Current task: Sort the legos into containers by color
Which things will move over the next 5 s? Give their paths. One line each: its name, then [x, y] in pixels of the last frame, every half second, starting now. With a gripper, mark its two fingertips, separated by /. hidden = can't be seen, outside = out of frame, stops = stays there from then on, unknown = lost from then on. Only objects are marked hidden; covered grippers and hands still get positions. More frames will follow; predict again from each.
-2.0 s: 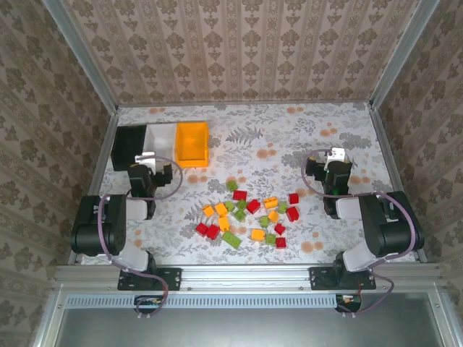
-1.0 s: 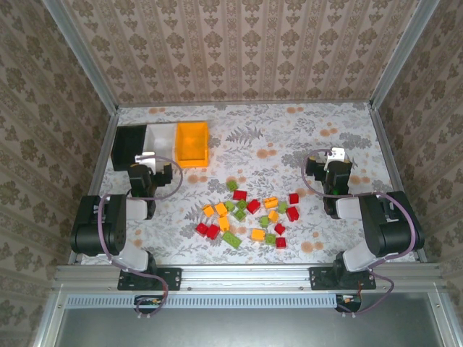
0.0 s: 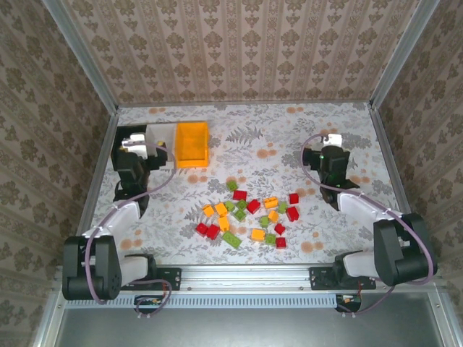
black bin: [129, 147] [129, 147] [129, 147] [132, 148] [157, 152] [190, 156] [200, 159] [205, 160] stops
white bin: [159, 146] [159, 146] [159, 146] [164, 147] [190, 151] [223, 155] [233, 159] [239, 160] stops
orange bin: [192, 145] [192, 145] [192, 145] [196, 145] [222, 149] [256, 154] [266, 158] [271, 160] stops
robot's left gripper: [131, 145]/[158, 143] [138, 141]/[158, 130] [165, 136]/[181, 133] [174, 145]/[179, 145] [205, 150]/[210, 150] [237, 155]/[242, 154] [246, 158]/[252, 158] [251, 160]/[263, 160] [244, 141]/[270, 138] [197, 152]/[225, 151] [170, 167]/[196, 162]
robot's right gripper: [310, 148]/[337, 150] [305, 151]/[328, 161] [297, 159]/[320, 167] [299, 157]/[323, 166] [298, 159]/[322, 169] [302, 161]/[326, 171] [305, 165]/[329, 175] [306, 164]/[330, 175] [302, 166]/[326, 176] [285, 163]/[301, 167] [286, 165]/[291, 165]

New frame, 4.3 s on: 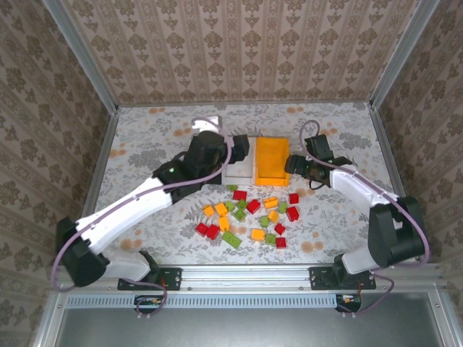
small red lego brick: [279, 228] [279, 228] [279, 228] [279, 228] [279, 228] [279, 228] [279, 228] hidden hidden hidden [273, 175]
robot's left gripper: [214, 139]/[242, 137] [177, 163]/[204, 160] [163, 170]/[186, 163] [165, 172]/[187, 165] [170, 179]/[191, 171] [174, 191]/[194, 183] [175, 193]/[195, 185] [175, 195]/[194, 186] [175, 196]/[195, 187] [175, 200]/[194, 190] [176, 204]/[194, 194]
robot's right gripper: [290, 166]/[310, 171] [285, 164]/[294, 165] [286, 165]/[290, 165] [281, 167]/[290, 166] [278, 167]/[298, 169] [282, 222]/[302, 221] [274, 224]/[291, 221] [274, 226]/[285, 224] [274, 210]/[280, 209] [268, 158]/[274, 159] [264, 156]/[280, 157]

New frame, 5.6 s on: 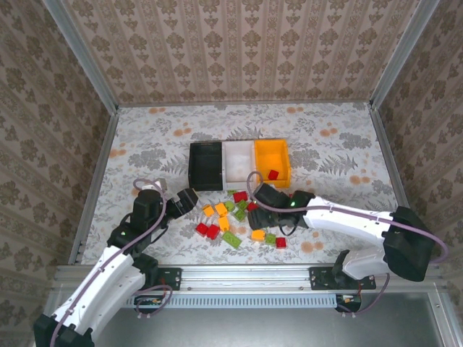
orange lego brick: [258, 234] hidden hidden hidden hidden hidden hidden [240, 163] [240, 163] [240, 163] hidden
robot's right gripper: [254, 219]/[274, 214] [248, 235]/[265, 230] [247, 234]/[260, 230] [234, 208]/[246, 205] [224, 163]/[235, 161] [227, 161]/[245, 159] [249, 203]/[267, 198] [258, 224]/[272, 221] [261, 220]/[270, 219] [246, 210]/[252, 208] [202, 173]/[208, 171]

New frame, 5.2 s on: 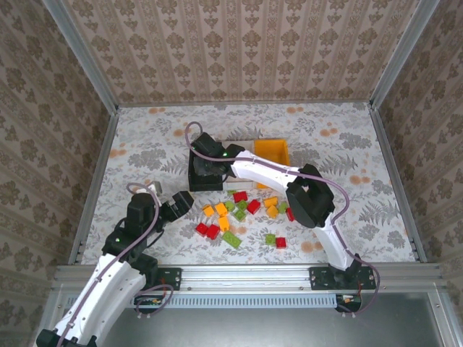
red lego brick: [292, 213] [292, 213] [292, 213] hidden hidden hidden hidden hidden [264, 154] stops
robot's left gripper: [173, 207]/[190, 196] [174, 207]/[191, 196] [176, 204]/[193, 193] [176, 204]/[193, 193] [176, 204]/[193, 193] [176, 204]/[193, 192] [175, 206]/[193, 195] [184, 213]/[203, 208] [192, 222]/[210, 222] [189, 224]/[205, 223] [193, 229]/[204, 229]
robot's right gripper: [199, 166]/[208, 164] [207, 168]/[225, 164] [268, 207]/[288, 206] [288, 213]/[306, 213] [294, 211]/[302, 211] [276, 174]/[284, 174] [265, 155]/[276, 156] [260, 159]/[278, 160] [266, 171]/[285, 172] stops

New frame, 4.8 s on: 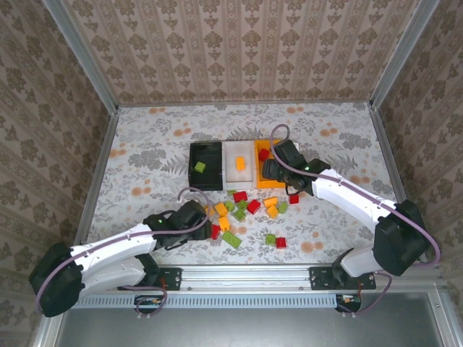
orange lego brick: [224, 223] [224, 223] [224, 223] [224, 223] [224, 223] [224, 223] hidden hidden hidden hidden [245, 175]
robot's left gripper: [192, 228]/[207, 227] [192, 228]/[202, 227] [240, 170]/[250, 171] [263, 153]/[278, 156] [237, 166]/[256, 170] [205, 212]/[223, 215] [221, 219]/[235, 222] [227, 222]/[238, 227] [228, 219]/[235, 223] [235, 158]/[243, 160] [235, 157]/[251, 160]
robot's right gripper: [269, 168]/[287, 170] [272, 169]/[291, 172] [288, 184]/[306, 188] [290, 186]/[308, 191] [285, 186]/[304, 190] [283, 187]/[302, 190] [284, 186]/[303, 189] stops

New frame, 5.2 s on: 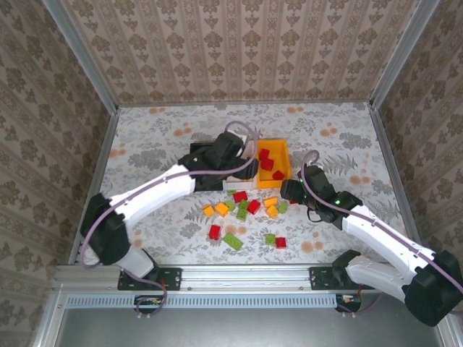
orange lego brick: [221, 209] [221, 209] hidden hidden hidden hidden hidden [234, 171] [234, 171] [234, 171] hidden
long green lego brick: [233, 241] [233, 241] [233, 241] [233, 241] [233, 241] [233, 241] [233, 241] hidden hidden hidden [203, 169]
robot's left gripper: [235, 160]/[253, 165] [212, 200]/[231, 207] [214, 205]/[228, 211] [219, 206]/[229, 210] [232, 161]/[241, 163] [231, 156]/[247, 159] [200, 171]/[225, 173] [169, 197]/[194, 193] [166, 196]/[191, 191] [164, 197]/[188, 191] [170, 203]/[191, 195]
robot's right gripper: [286, 186]/[305, 190] [286, 187]/[306, 190] [287, 187]/[307, 190] [288, 186]/[307, 190] [288, 187]/[307, 191] [286, 189]/[305, 192] [245, 226]/[261, 216] [228, 243]/[240, 230] [231, 241]/[236, 236] [210, 185]/[216, 181] [200, 162]/[212, 158]

